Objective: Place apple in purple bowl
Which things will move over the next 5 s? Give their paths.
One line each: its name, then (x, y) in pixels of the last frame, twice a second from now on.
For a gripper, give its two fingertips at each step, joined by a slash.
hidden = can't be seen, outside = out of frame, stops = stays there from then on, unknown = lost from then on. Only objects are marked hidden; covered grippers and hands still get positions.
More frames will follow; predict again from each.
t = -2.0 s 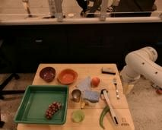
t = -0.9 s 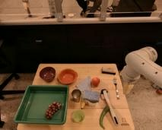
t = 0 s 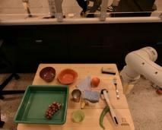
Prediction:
robot's right gripper: (124, 93)/(120, 75) (124, 93)/(120, 75) (121, 92)/(117, 74) (117, 90)/(114, 72) (113, 89)/(112, 73) (110, 90)/(109, 74) (110, 90)/(109, 74) (110, 90)/(108, 74) (109, 90)/(107, 75) (106, 91)/(104, 76) (102, 91)/(99, 76)

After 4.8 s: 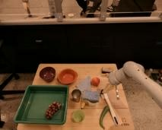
robot's right gripper: (103, 92)/(101, 76) (100, 90)/(97, 75) (97, 88)/(94, 73) (94, 85)/(92, 71) (93, 85)/(91, 71) (94, 86)/(91, 72) (95, 86)/(92, 73) (96, 86)/(93, 73) (96, 86)/(94, 74) (95, 84)/(94, 77) (95, 80)/(95, 79)

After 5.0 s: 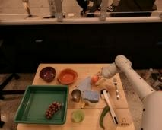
red apple: (95, 79) (97, 78) (94, 76) (89, 75) (82, 74) (76, 73) (77, 73) (73, 72) (68, 70) (64, 70) (60, 70)
robot's right gripper: (95, 80)/(95, 79) (96, 78)/(96, 78) (94, 76)/(94, 76) (89, 75)/(88, 74) (82, 74)/(81, 73) (77, 74)/(76, 73) (77, 74)/(77, 73) (73, 72)/(73, 71) (68, 70)/(68, 69) (64, 70)/(64, 69) (60, 70)/(60, 69)

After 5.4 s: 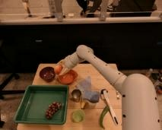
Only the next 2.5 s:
red apple: (59, 70) (56, 69) (54, 68) (53, 67) (52, 67) (51, 67)
robot's right gripper: (58, 69)/(58, 69) (56, 68)/(55, 68) (54, 67)/(53, 66) (52, 67)/(52, 66) (52, 67)/(52, 66) (50, 67)/(50, 66)

